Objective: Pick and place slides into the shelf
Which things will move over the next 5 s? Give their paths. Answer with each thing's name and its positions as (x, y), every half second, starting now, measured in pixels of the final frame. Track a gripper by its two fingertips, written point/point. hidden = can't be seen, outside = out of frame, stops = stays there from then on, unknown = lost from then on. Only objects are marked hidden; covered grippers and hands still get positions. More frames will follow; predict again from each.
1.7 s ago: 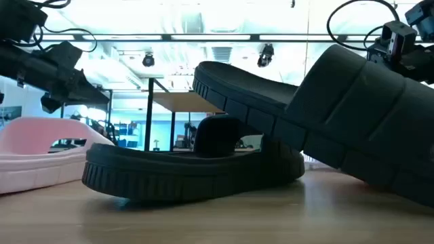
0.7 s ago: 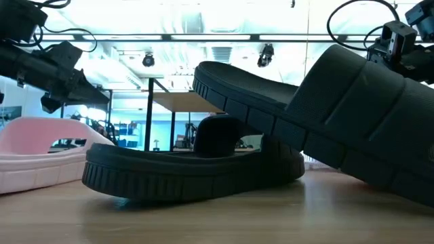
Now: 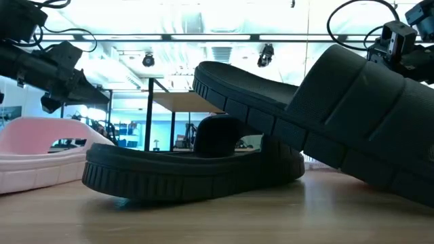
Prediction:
pink slide sandal: (332, 150) (332, 150) (332, 150) (332, 150) (332, 150) (332, 150) (333, 150) (333, 149) (334, 148) (323, 82) (313, 17)
robot's right gripper: (339, 96)/(339, 96) (338, 94)/(338, 94) (335, 63)/(335, 63) (331, 19)/(330, 24) (346, 58)/(361, 64) (350, 88)/(370, 83) (399, 131)/(419, 116) (396, 145)/(416, 130) (418, 160)/(429, 150) (391, 129)/(392, 129) (306, 30)/(306, 30)

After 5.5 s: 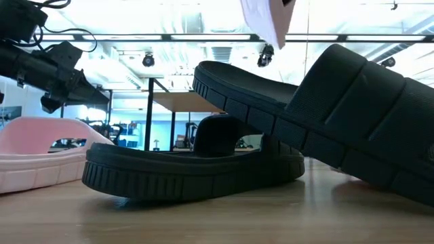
pink slide sandal: (269, 1) (279, 14) (311, 38) (324, 81) (321, 119) (319, 138) (317, 149) stops
black slide sandal: (336, 121) (336, 121) (336, 121) (336, 121) (336, 121) (336, 121) (336, 121) (336, 121) (336, 120) (336, 117) (337, 112)
robot's right gripper: (273, 22)/(274, 21) (286, 29)/(287, 30) (306, 78)/(306, 78) (304, 122)/(304, 122) (307, 140)/(306, 138) (291, 121)/(292, 118) (375, 102)/(372, 101) (416, 107)/(423, 100) outside outside outside

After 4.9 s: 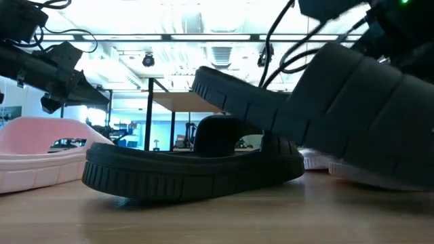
pink slide sandal: (387, 156) (392, 156) (395, 156) (383, 129) hidden hidden hidden hidden hidden hidden hidden
black slide sandal: (336, 115) (342, 100) (345, 100) (336, 78) (299, 93) (263, 107) (227, 122) stops
robot's right gripper: outside outside outside (385, 134)/(385, 134) (395, 138)/(395, 138) (373, 147)/(373, 147) (322, 137)/(322, 137) (315, 134)/(315, 134) (299, 123)/(299, 123) (304, 132)/(303, 127) (318, 143)/(314, 129)

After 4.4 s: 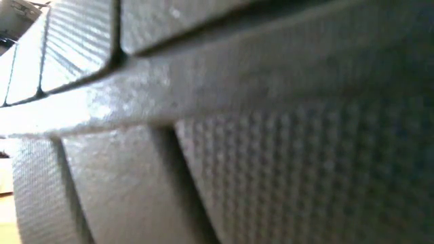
robot's right gripper: (303, 129)/(302, 127) (318, 143)/(314, 131) (329, 123)/(325, 111) (375, 130)/(397, 124) (397, 163)/(410, 158) (348, 158)/(358, 154) (321, 138)/(328, 134) (315, 138)/(320, 136) (299, 127)/(303, 127) (300, 127)/(305, 127) (314, 138)/(319, 136)

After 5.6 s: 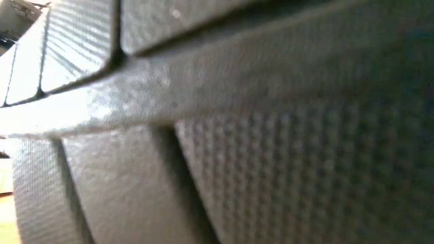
robot's right gripper: (315, 154)/(316, 154) (306, 161)/(307, 161) (311, 140)/(311, 140) (225, 131)/(226, 132) (222, 160)/(223, 160) (248, 155)/(249, 154) (261, 159)/(261, 158) (181, 123)/(181, 123) (165, 56)/(166, 56) (153, 38)/(163, 47) (116, 26)/(132, 37)

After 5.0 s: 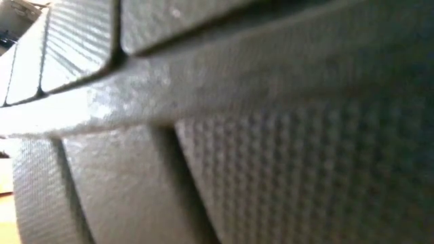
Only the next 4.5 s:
robot's left gripper: (106, 104)/(106, 104) (106, 104)/(106, 104) (110, 98)/(110, 98) (111, 94)/(111, 94) stops
robot's right gripper: (116, 26)/(132, 37) (98, 28)/(122, 45) (219, 56)/(236, 68) (235, 97)/(249, 98) (228, 134)/(242, 130) (235, 136)/(241, 132) (217, 107)/(217, 107) (225, 124)/(225, 124) (238, 138)/(238, 128) (228, 111)/(238, 110)

